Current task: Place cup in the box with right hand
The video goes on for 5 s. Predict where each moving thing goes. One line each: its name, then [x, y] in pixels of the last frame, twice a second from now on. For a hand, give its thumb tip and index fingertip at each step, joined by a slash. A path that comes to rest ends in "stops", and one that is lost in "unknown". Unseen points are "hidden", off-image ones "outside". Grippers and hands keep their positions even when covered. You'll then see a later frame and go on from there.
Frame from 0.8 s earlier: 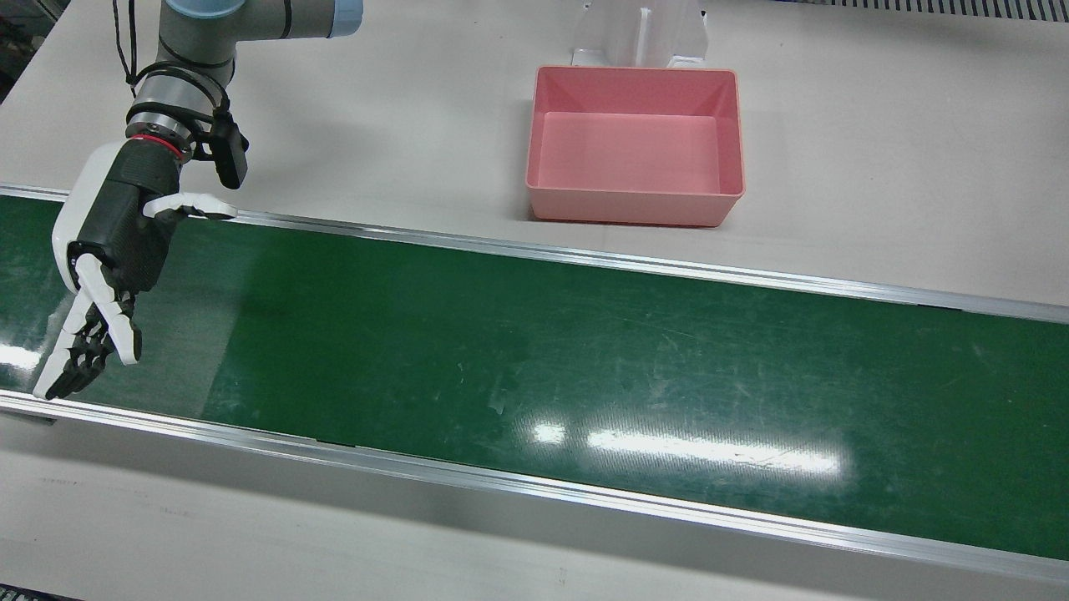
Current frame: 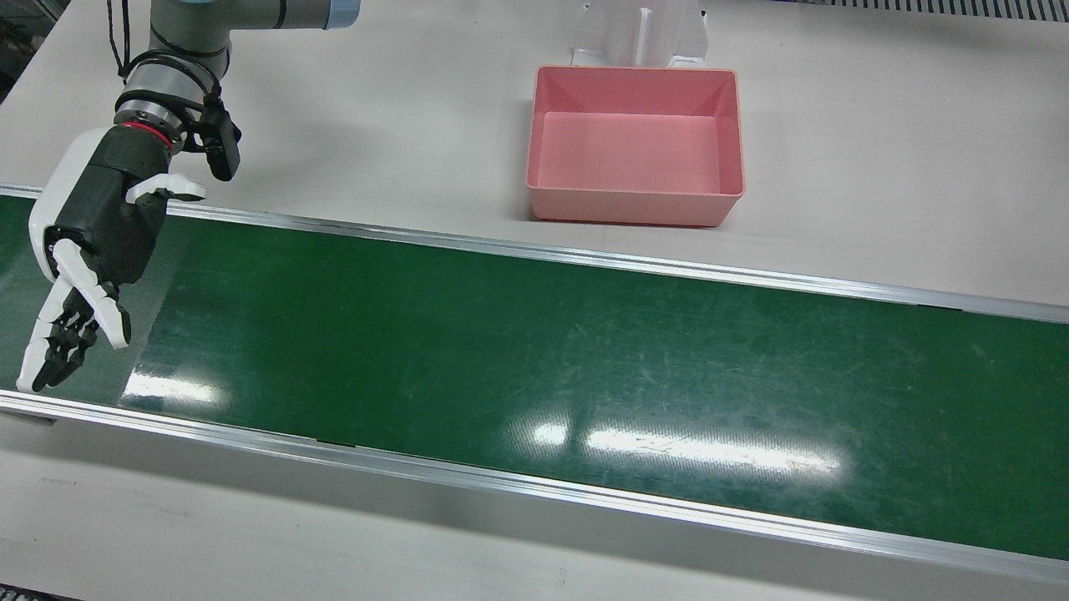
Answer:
blue plastic cup: hidden hidden hidden hidden [941, 397] [849, 383] [736, 368] [670, 357] [589, 347] [508, 336] [418, 324]
robot hand: [204, 194]/[122, 346] [223, 203]/[147, 350] [229, 219]/[169, 360] [235, 234]/[190, 369] [259, 258]/[204, 380] [315, 280]/[216, 386] [345, 244]/[262, 371] [327, 246]/[271, 360] [333, 249]/[274, 365] [340, 253]/[276, 370] [345, 255]/[279, 373]

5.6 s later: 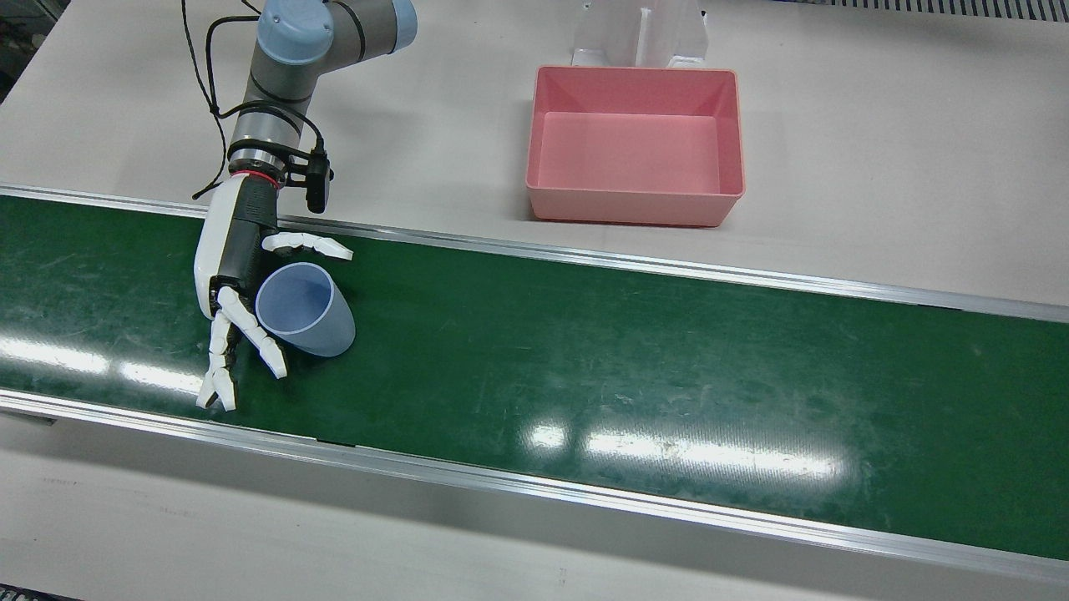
blue plastic cup: [306, 309] [282, 292] [289, 244] [348, 151] [502, 117] [572, 120] [601, 143] [629, 165] [607, 174] [580, 181] [571, 184]
robot hand: [351, 257]/[282, 376] [337, 260]/[289, 353] [349, 221]/[317, 300] [403, 121]/[383, 205] [545, 83]/[540, 164] [607, 69]/[610, 159] [629, 68]/[635, 173] [650, 67]/[660, 186] [660, 42]/[673, 156] [668, 14]/[685, 122] [548, 51]/[554, 140]

